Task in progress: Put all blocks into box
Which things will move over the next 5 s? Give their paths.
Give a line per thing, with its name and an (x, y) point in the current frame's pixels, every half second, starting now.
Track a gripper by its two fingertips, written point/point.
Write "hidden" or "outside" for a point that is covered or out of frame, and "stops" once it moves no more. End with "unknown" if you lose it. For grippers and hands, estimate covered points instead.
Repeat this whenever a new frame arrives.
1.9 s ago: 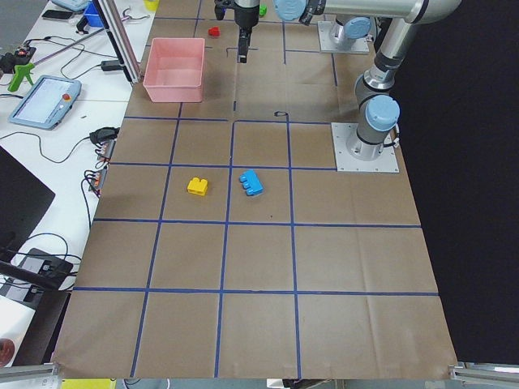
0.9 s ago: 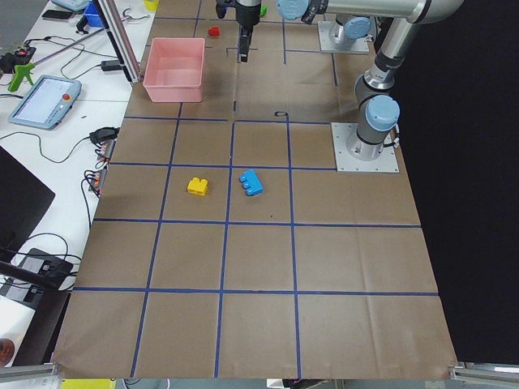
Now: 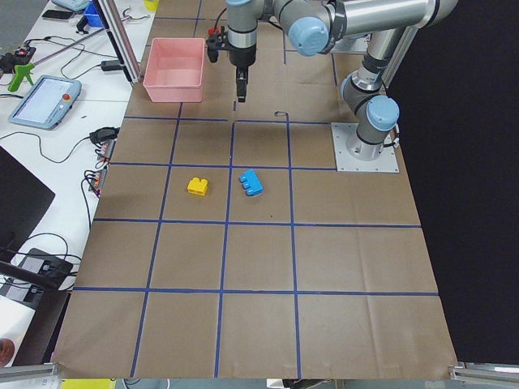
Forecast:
robot's left gripper: (243, 111)/(244, 91) (245, 135)/(261, 117) (246, 135)/(271, 127) (242, 156)/(265, 149) (241, 169)/(263, 162) (239, 175)/(260, 169) (238, 180)/(259, 173) (239, 181)/(260, 175) (242, 185)/(262, 179) stops
robot's right gripper: outside outside outside outside outside (258, 0)/outside (258, 7)/outside (258, 10)/(262, 2) stops

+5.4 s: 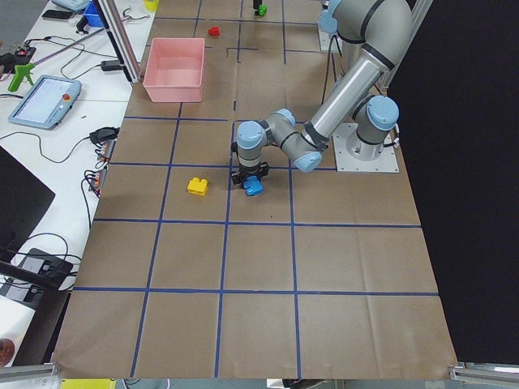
blue block: (251, 184) (252, 184) (252, 183) (248, 179) (231, 164) (209, 136) (186, 103) (182, 89) (177, 75) (174, 63) hidden
robot's left gripper: (242, 186)/(258, 181) (244, 186)/(255, 182) (247, 185)/(252, 183) (244, 184)/(247, 183) (228, 175)/(232, 173) (197, 137)/(200, 135) (176, 105)/(179, 103) (173, 81)/(174, 79) (175, 71)/(176, 69) (175, 76)/(176, 68) (171, 74)/(173, 57)
robot's right gripper: (258, 13)/(261, 5) (258, 13)/(261, 6) (259, 11)/(261, 6) (257, 1)/outside outside outside outside (201, 1)/outside (195, 15)/(193, 11) (190, 26)/(188, 23) (179, 38)/(179, 35)

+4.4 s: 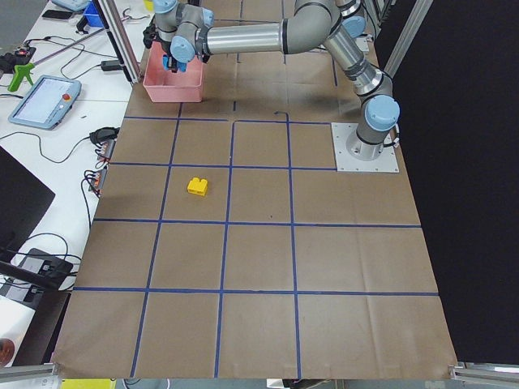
robot's left gripper: (175, 76)/(176, 69) (172, 74)/(174, 58) (168, 83)/(169, 65) (169, 115)/(173, 95) (185, 152)/(193, 130) (191, 175)/(201, 154) (194, 186)/(201, 165) (197, 193)/(202, 173) (200, 196)/(205, 176) stops
robot's right gripper: (191, 25)/(189, 21) (181, 35)/(180, 33) (174, 44)/(174, 41) (176, 40)/(176, 36) (187, 16)/(188, 7) (202, 19)/(202, 9) (210, 30)/(210, 21) (218, 37)/(218, 27) (217, 35)/(218, 26) (218, 35)/(218, 29) (216, 31)/(216, 27)

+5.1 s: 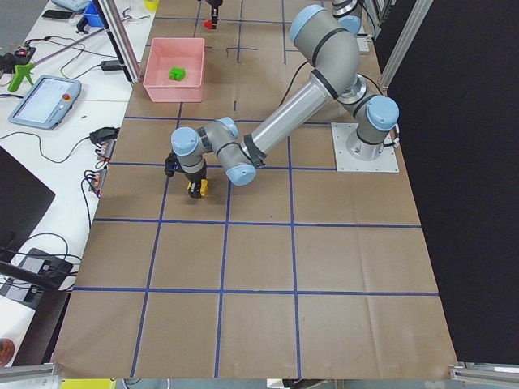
yellow block: (198, 187) (198, 187) (193, 183) (186, 176) (179, 169) (176, 159) (174, 122) (171, 82) (173, 78) (176, 80) (172, 79)
red block: (209, 24) (204, 10) (195, 16) (184, 32) (175, 46) (173, 51) (180, 66) (187, 81) stops
robot's left gripper: (200, 196)/(204, 179) (198, 194)/(202, 180) (198, 193)/(202, 181) (189, 189)/(193, 176) (177, 174)/(182, 161) (175, 155)/(179, 141) (175, 121)/(175, 107) (175, 86)/(173, 74) (180, 72)/(178, 62) (183, 75)/(181, 63) (179, 68)/(176, 52)
robot's right gripper: (214, 28)/(215, 25) (210, 13)/(210, 9) (200, 13)/(201, 9) (188, 37)/(189, 35) (180, 52)/(181, 50) (176, 51)/(180, 45) (176, 39)/(179, 33) (190, 14)/(189, 7) outside outside (252, 0)/outside

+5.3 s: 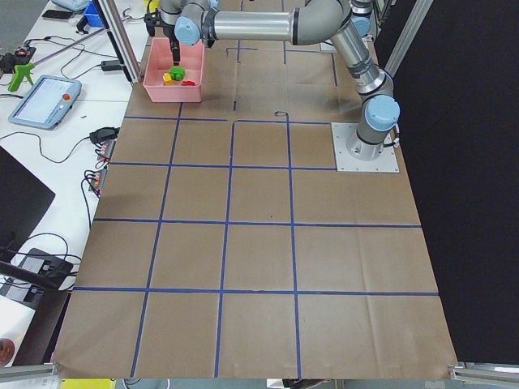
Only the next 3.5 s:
robot's left gripper: (177, 66)/(175, 50) (194, 67)/(195, 50) (226, 67)/(227, 49) (239, 66)/(240, 48) stops

